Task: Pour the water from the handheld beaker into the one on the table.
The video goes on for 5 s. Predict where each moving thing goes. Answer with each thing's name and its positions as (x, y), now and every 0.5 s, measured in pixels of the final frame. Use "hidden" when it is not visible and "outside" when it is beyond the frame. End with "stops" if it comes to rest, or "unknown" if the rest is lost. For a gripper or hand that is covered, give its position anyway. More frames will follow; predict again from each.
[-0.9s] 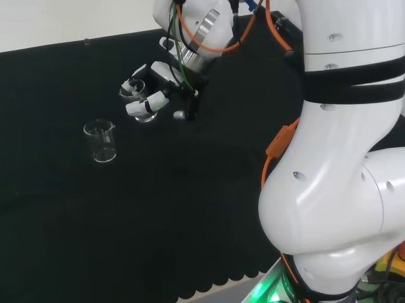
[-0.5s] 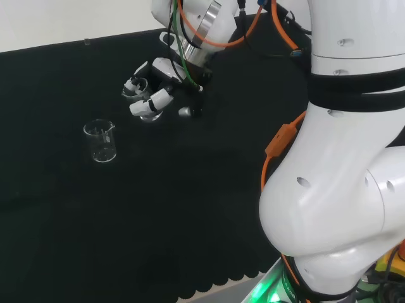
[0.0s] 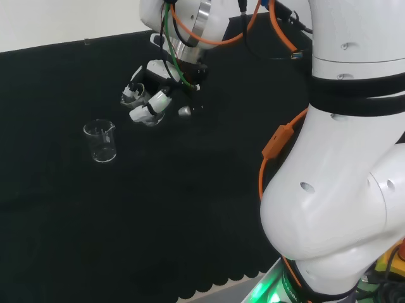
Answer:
clear glass beaker: (143, 105) (139, 109) (132, 110) (125, 110) (125, 111) (126, 112) (125, 113) (122, 113) (120, 112) (119, 111) (118, 110)
robot's hand: (136, 107) (133, 113) (126, 114) (119, 114) (120, 115) (122, 117) (121, 116) (119, 116) stops

